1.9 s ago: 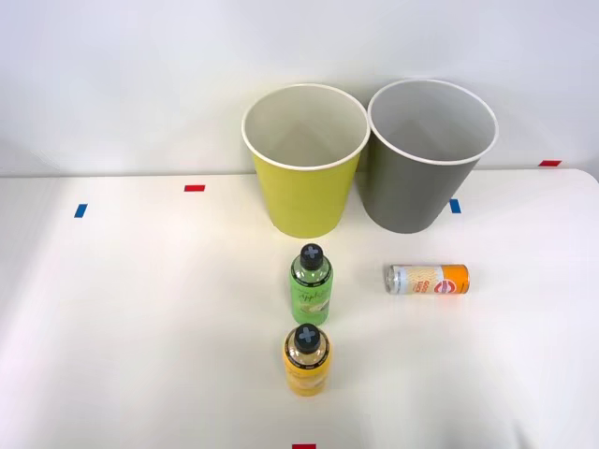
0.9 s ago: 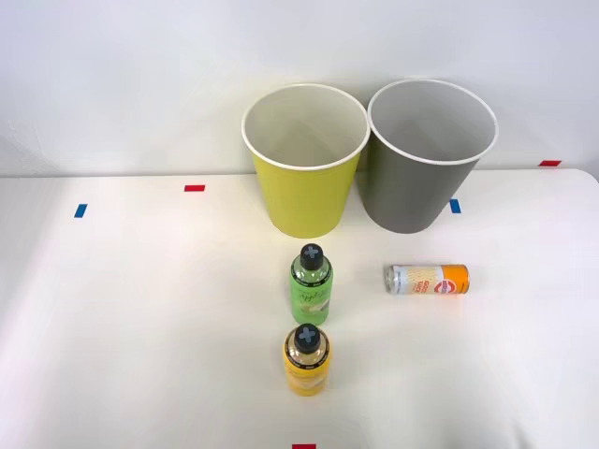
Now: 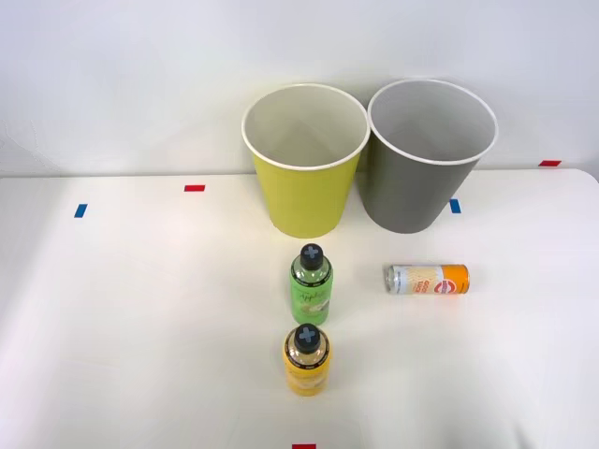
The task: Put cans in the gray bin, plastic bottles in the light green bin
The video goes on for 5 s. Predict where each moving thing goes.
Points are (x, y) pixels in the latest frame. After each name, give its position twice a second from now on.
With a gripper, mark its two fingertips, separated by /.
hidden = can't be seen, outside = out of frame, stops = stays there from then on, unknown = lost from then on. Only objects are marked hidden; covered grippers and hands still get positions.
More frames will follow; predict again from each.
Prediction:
right gripper: outside outside outside outside outside (504, 394)/(587, 406) (506, 389)/(551, 377) (508, 384)/(512, 346) (504, 375)/(478, 314) (480, 355)/(460, 283) (468, 337)/(452, 268)

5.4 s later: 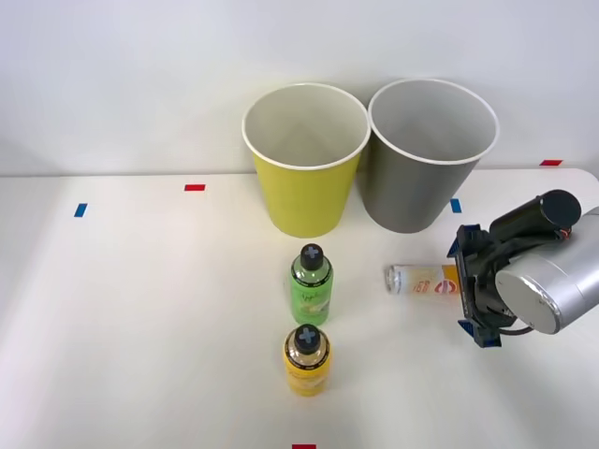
orange and white can: (427, 279) (427, 279) (428, 280) (430, 282) (432, 285) (447, 283) (469, 277) (500, 260) (527, 246) (538, 235) (496, 161)
right gripper: (459, 322)/(446, 256) (448, 315)/(438, 253) (443, 310)/(435, 257) (441, 305)/(435, 264) (439, 301)/(434, 271) (453, 295)/(446, 269) (474, 284)/(465, 262) (495, 249)/(510, 243) (512, 221)/(546, 225) (518, 204)/(559, 206) (475, 130)/(527, 132)

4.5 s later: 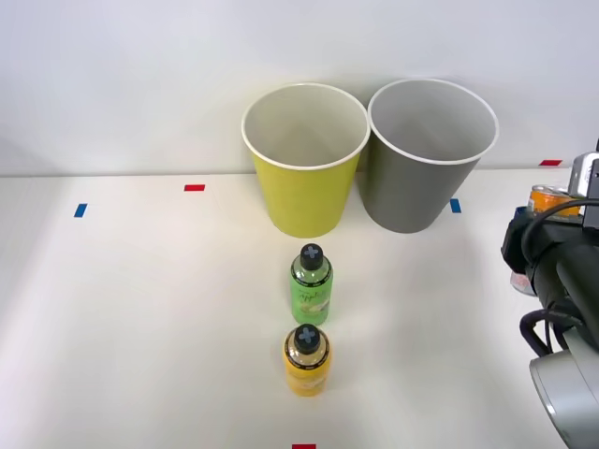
orange and white can: (541, 239) (499, 167) (460, 73) (457, 48) (443, 63) (410, 156) hidden hidden hidden hidden hidden
right gripper: (520, 209)/(561, 210) (478, 136)/(529, 138) (441, 43)/(492, 48) (438, 17)/(489, 21) (426, 24)/(473, 24) (411, 28)/(466, 22) (406, 40)/(470, 31) (412, 66)/(481, 54) (445, 128)/(514, 120) (487, 201)/(553, 206) (517, 239)/(579, 257)

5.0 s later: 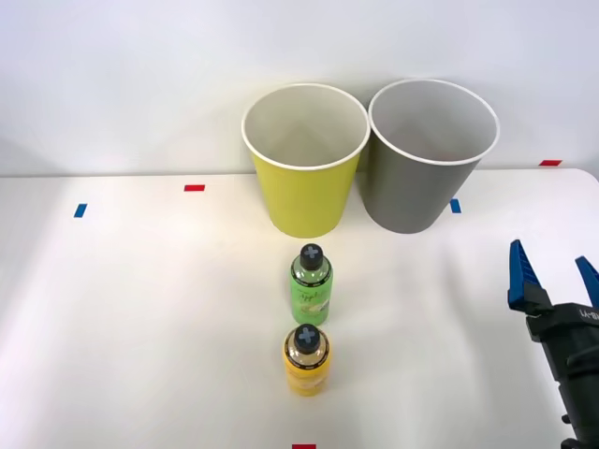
right gripper: (517, 239)/(579, 257) (515, 266)/(578, 287) (503, 282)/(571, 298) (491, 302)/(564, 312) (485, 343)/(561, 345) (479, 366)/(559, 370) (473, 389)/(557, 396) (471, 406)/(559, 414) (476, 408)/(566, 416) stops

